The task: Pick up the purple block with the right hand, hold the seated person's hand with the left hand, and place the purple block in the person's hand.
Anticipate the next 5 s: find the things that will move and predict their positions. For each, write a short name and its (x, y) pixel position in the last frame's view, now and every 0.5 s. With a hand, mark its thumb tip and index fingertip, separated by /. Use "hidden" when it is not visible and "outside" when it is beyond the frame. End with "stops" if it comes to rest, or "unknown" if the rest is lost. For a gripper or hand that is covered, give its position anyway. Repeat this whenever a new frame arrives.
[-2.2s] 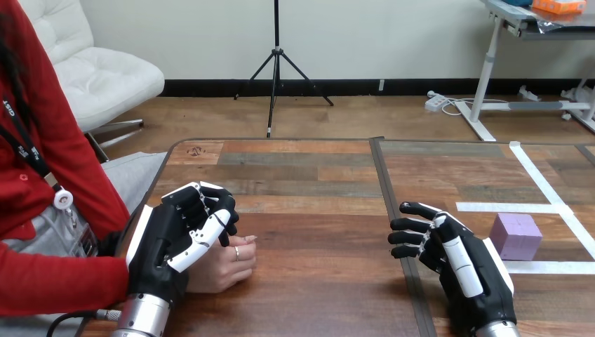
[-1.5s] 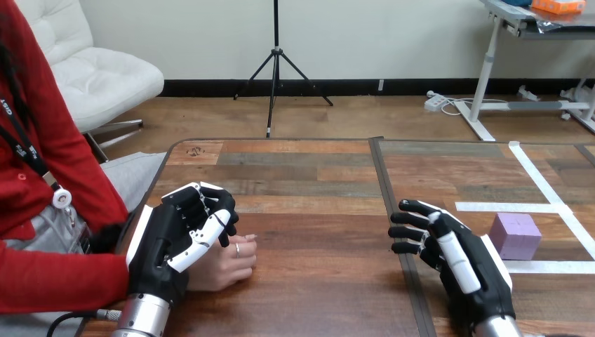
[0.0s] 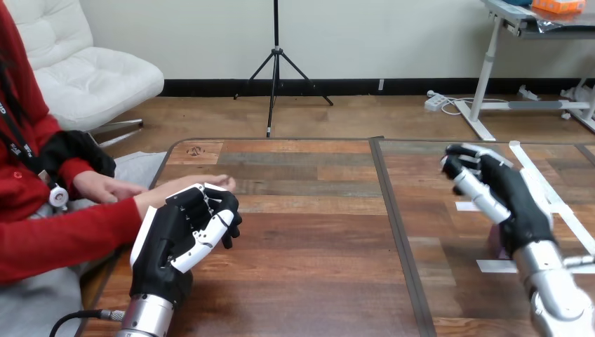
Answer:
right robot hand: (445, 163)/(447, 150) (448, 169)/(464, 148) (451, 176)/(482, 145) (455, 184)/(497, 147) (459, 202)/(507, 166) (464, 220)/(516, 184) (467, 232)/(521, 196) (469, 235)/(520, 197) (473, 241)/(515, 202) (475, 244)/(509, 207) (474, 241)/(506, 213)
human hand on the right: (227, 178)/(234, 184) (224, 180)/(235, 186) (222, 183)/(236, 188) (218, 185)/(235, 189) (210, 186)/(227, 191) (203, 186)/(219, 193) (194, 184)/(215, 190) (189, 185)/(214, 191) (186, 200)/(208, 212) (209, 217)/(229, 223) (235, 224)/(257, 223)
human hand on the left: (116, 200)/(146, 192) (121, 200)/(146, 193) (126, 200)/(146, 194) (130, 199)/(148, 194) (131, 195)/(159, 188) (132, 191)/(171, 182) (134, 189)/(176, 178) (136, 190)/(174, 180) (145, 195)/(172, 186) (93, 225)/(117, 224) (75, 244)/(96, 250)

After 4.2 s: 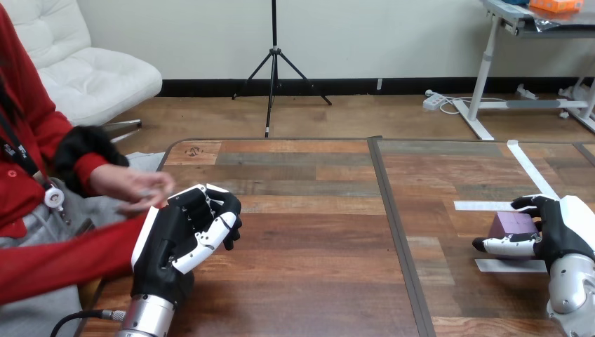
purple block: (513, 236) (509, 239) (508, 241) (508, 241) (504, 238) (501, 235) (491, 224) (481, 209) (473, 209) (466, 205) (467, 198)
left robot hand: (234, 203)/(236, 198) (234, 204)/(237, 199) (235, 204)/(237, 199) (236, 205)/(238, 199) (238, 206)/(240, 200) (239, 207)/(242, 202) (251, 214)/(251, 204) (260, 219)/(250, 187) (264, 236)/(254, 173) (258, 249)/(250, 170) (244, 259)/(243, 180)
right robot hand: (474, 243)/(512, 204) (475, 244)/(507, 209) (473, 239)/(505, 215) (473, 239)/(504, 216) (470, 237)/(500, 213) (466, 235)/(497, 210) (458, 226)/(488, 198) (448, 214)/(476, 184) (441, 215)/(467, 182) (435, 212)/(462, 177) (436, 205)/(462, 170)
human hand on the right: (184, 207)/(205, 221) (226, 224)/(244, 224) (241, 224)/(266, 222) (242, 231)/(266, 231) (242, 230)/(266, 229) (242, 229)/(266, 227) (244, 229)/(267, 228) (244, 229)/(267, 229) (245, 230)/(268, 229) (246, 231)/(268, 230) (249, 232)/(270, 231)
human hand on the left: (151, 198)/(170, 189) (54, 242)/(82, 248) (88, 246)/(105, 251) outside outside outside outside outside outside outside outside

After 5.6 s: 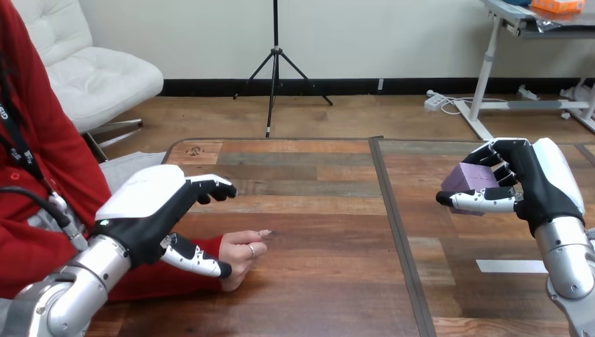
left robot hand: (229, 271)/(234, 192) (227, 280)/(234, 202) (225, 289)/(233, 212) (223, 299)/(232, 223) (219, 301)/(232, 228) (218, 300)/(232, 229) (214, 308)/(225, 232) (213, 307)/(223, 232) (214, 304)/(223, 231) (215, 300)/(222, 231) (218, 296)/(222, 230)
human hand on the right: (253, 233)/(272, 233) (261, 237)/(278, 238) (269, 242)/(284, 244) (276, 246)/(290, 249) (277, 246)/(292, 249) (278, 247)/(294, 251) (278, 247)/(294, 251) (280, 246)/(295, 251) (282, 246)/(297, 250) (285, 244)/(297, 249) (289, 239)/(293, 246)

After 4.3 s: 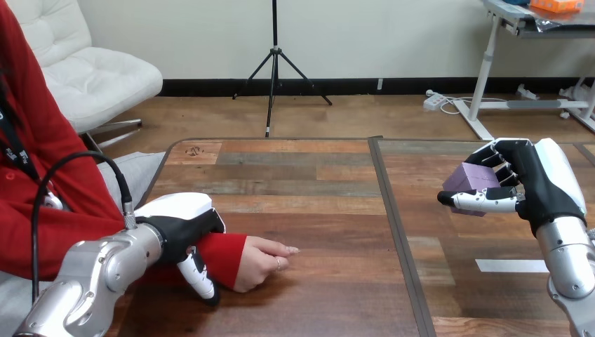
purple block: (470, 189) (466, 191) (463, 193) (454, 192) (437, 187) (420, 183) (400, 179) (376, 175) (353, 170) (336, 166) (326, 161)
left robot hand: (214, 302)/(222, 231) (217, 298)/(222, 230) (220, 294)/(222, 229) (225, 285)/(223, 223) (232, 272)/(226, 209) (238, 263)/(231, 199) (244, 256)/(236, 192) (248, 254)/(239, 190) stops
right robot hand: (439, 197)/(463, 162) (435, 199)/(460, 164) (432, 200)/(457, 167) (423, 199)/(448, 166) (408, 195)/(433, 160) (391, 191)/(415, 156) (371, 188)/(394, 152) (348, 185)/(370, 147) (326, 182)/(347, 142) (309, 178)/(328, 137) (298, 176)/(315, 132)
human hand on the right: (284, 246)/(298, 249) (288, 241)/(295, 247) (291, 236)/(291, 245) (295, 226)/(290, 237) (298, 209)/(298, 224) (303, 199)/(313, 219) (308, 183)/(331, 211) (309, 173)/(341, 207) (307, 169)/(345, 207) (301, 161)/(348, 206) (293, 156)/(352, 204)

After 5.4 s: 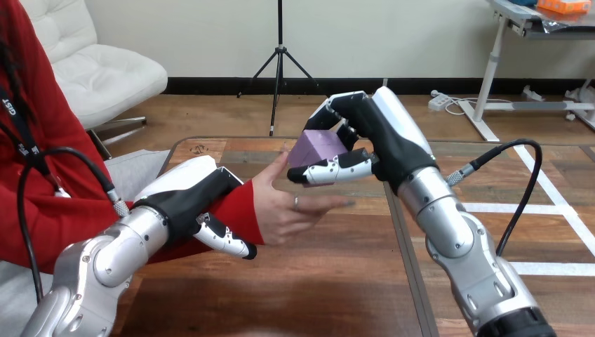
purple block: (317, 157) (314, 167) (311, 177) (311, 179) (311, 179) (311, 179) (311, 174) (312, 169) (301, 182) (283, 207) (269, 216)
left robot hand: (254, 253)/(243, 189) (253, 255)/(242, 190) (252, 257)/(242, 191) (252, 257)/(243, 191) (253, 257)/(244, 191) (256, 253)/(249, 186) (274, 234)/(267, 164) (292, 214)/(285, 142) (306, 196)/(297, 113) (318, 178)/(307, 79) (317, 164)/(310, 77)
right robot hand: (289, 174)/(305, 128) (287, 185)/(302, 139) (284, 195)/(300, 149) (284, 198)/(299, 151) (284, 199)/(298, 152) (283, 198)/(297, 151) (283, 192)/(297, 142) (282, 187)/(296, 134) (288, 171)/(297, 123) (299, 148)/(298, 110) (321, 145)/(308, 108)
human hand on the right: (287, 152)/(354, 202) (287, 161)/(346, 204) (287, 170)/(337, 205) (287, 172)/(336, 206) (287, 172)/(336, 206) (287, 172)/(336, 206) (286, 171)/(331, 205) (285, 171)/(326, 203) (275, 182)/(315, 213) (261, 201)/(300, 230) (248, 211)/(290, 236)

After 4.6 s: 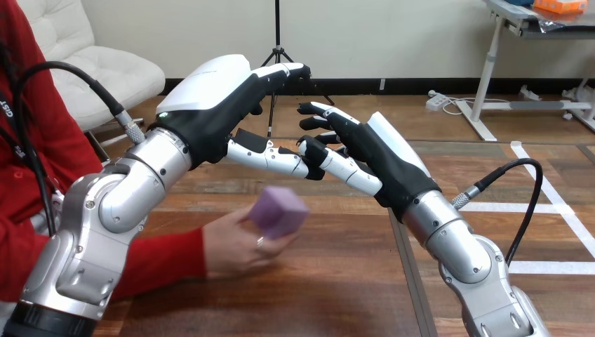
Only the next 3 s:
purple block: (279, 212) (267, 217) (255, 222) (245, 227) stops
left robot hand: (321, 174)/(309, 72) (315, 161)/(310, 78) (310, 149)/(311, 84) (296, 144)/(306, 100) (244, 172)/(271, 156) (219, 184)/(251, 180) (217, 180)/(248, 180)
right robot hand: (301, 143)/(298, 108) (325, 146)/(311, 108) (350, 149)/(323, 109) (383, 155)/(342, 116) (451, 176)/(387, 152) (484, 199)/(409, 184) (483, 211)/(410, 199)
human hand on the right: (258, 205)/(297, 234) (246, 212)/(288, 236) (235, 219)/(278, 239) (226, 226)/(270, 242) stops

